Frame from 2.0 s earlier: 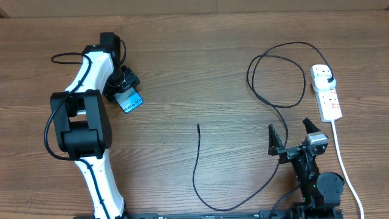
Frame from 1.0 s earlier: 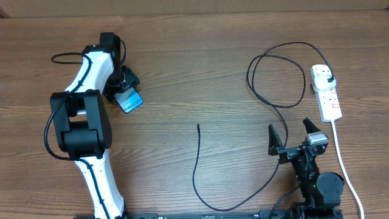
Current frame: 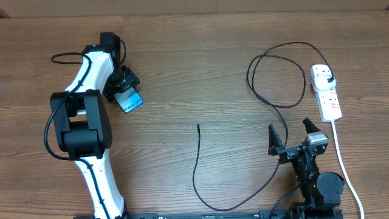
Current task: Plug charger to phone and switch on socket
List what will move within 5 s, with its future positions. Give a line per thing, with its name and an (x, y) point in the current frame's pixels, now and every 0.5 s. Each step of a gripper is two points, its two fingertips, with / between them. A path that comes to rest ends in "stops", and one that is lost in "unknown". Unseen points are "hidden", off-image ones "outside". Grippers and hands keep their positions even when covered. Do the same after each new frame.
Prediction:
blue-screen Galaxy smartphone: (123, 91) (123, 91) (123, 91) (122, 89) (120, 86) (118, 83) (120, 80) (128, 75) (144, 73) (159, 70) (168, 65)
robot's left gripper: (117, 99)/(133, 88) (117, 99)/(133, 88) (117, 99)/(133, 87) (117, 99)/(133, 88) (116, 99)/(132, 88) (114, 96)/(131, 84) (109, 82)/(126, 68) (124, 83)/(139, 67) (146, 85)/(155, 64) (162, 80)/(166, 55) (169, 73)/(168, 47)

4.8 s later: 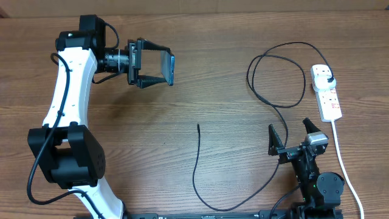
blue-screen Galaxy smartphone: (167, 66) (170, 63) (170, 63) (170, 63) (170, 63) (170, 63) (170, 63) (167, 66) (164, 71) (163, 74) (162, 76)
robot's left gripper: (167, 76)/(168, 49) (169, 73)/(168, 46) (169, 73)/(168, 45) (169, 73)/(168, 45) (169, 73)/(168, 45) (169, 73)/(168, 45) (169, 73)/(168, 46) (168, 75)/(168, 49) (164, 85)/(170, 61) (163, 88)/(170, 66) (163, 88)/(171, 66)

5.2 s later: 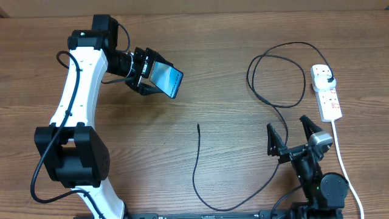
blue-screen Galaxy smartphone: (162, 76) (162, 76) (161, 76) (161, 77) (174, 79) (195, 85) (215, 91) (218, 94) (218, 94) (220, 95) (222, 97)
robot's left gripper: (163, 88)/(171, 66) (163, 88)/(171, 65) (163, 88)/(171, 65) (161, 90)/(169, 68) (176, 92)/(184, 70) (198, 96)/(207, 75) (213, 101)/(222, 79) (218, 105)/(226, 83) (216, 104)/(224, 83) (219, 106)/(227, 84) (220, 108)/(229, 86)
robot's right gripper: (271, 124)/(302, 116) (262, 101)/(289, 92) (245, 91)/(259, 88) (240, 91)/(251, 95) (224, 95)/(238, 100) (223, 95)/(238, 101) (223, 96)/(238, 103) (222, 97)/(238, 105) (225, 97)/(235, 101) (226, 98)/(232, 101) (227, 99)/(231, 101)

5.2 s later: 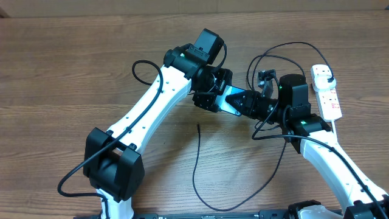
blue-screen Galaxy smartphone: (222, 97) (224, 98) (226, 99) (226, 99) (226, 99) (226, 98) (227, 96) (228, 94) (225, 85) (224, 81) (223, 79)
robot's left gripper: (220, 107)/(228, 86) (222, 109)/(231, 88) (223, 109)/(232, 87) (223, 109)/(231, 88) (220, 114)/(232, 85) (209, 104)/(224, 76) (189, 97)/(204, 69) (188, 90)/(202, 61) (197, 90)/(211, 61) (205, 88)/(218, 59) (205, 88)/(219, 59)
robot's right gripper: (228, 99)/(230, 100) (228, 99)/(230, 100) (229, 99)/(230, 100) (229, 100)/(229, 100) (230, 99)/(230, 99) (230, 99)/(230, 99) (234, 97)/(234, 97) (234, 96)/(234, 96) (232, 86)/(232, 86) (230, 84)/(230, 84) (230, 81)/(230, 81)

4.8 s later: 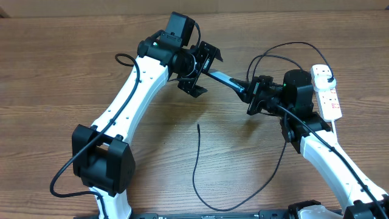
robot's left gripper: (206, 88)/(219, 60) (207, 89)/(221, 60) (210, 84)/(220, 64) (213, 78)/(217, 69) (215, 78)/(218, 71) (215, 79)/(219, 70) (215, 77)/(218, 71) (216, 75)/(218, 71) (216, 75)/(217, 73) stops
robot's right gripper: (230, 82)/(230, 82) (230, 81)/(230, 81) (230, 82)/(230, 82) (229, 82)/(229, 82) (229, 82)/(229, 82) (229, 81)/(229, 81) (228, 81)/(228, 81) (228, 81)/(228, 81) (229, 78)/(228, 82) (228, 79)/(226, 84) (232, 64)/(223, 95)

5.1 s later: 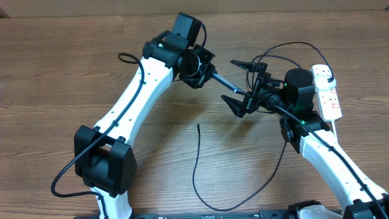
blue-screen Galaxy smartphone: (223, 81) (198, 76) (170, 75) (161, 73) (155, 70) (147, 68) (139, 66) (138, 66) (137, 65) stops
robot's left gripper: (212, 72)/(213, 72) (187, 62)/(187, 62) (170, 64)/(170, 64) (161, 60)/(161, 59) (159, 55)/(160, 55) (147, 52)/(147, 51) (141, 51)/(141, 50) (141, 50)/(141, 49) (138, 48)/(138, 48) stops
robot's right gripper: (232, 64)/(223, 95) (231, 68)/(224, 98) (227, 69)/(228, 93) (225, 66)/(237, 85) (225, 89)/(248, 101) (197, 129)/(225, 132) (186, 142)/(214, 141) (186, 136)/(213, 136) (187, 134)/(212, 133) (189, 134)/(205, 133) (194, 134)/(201, 134)

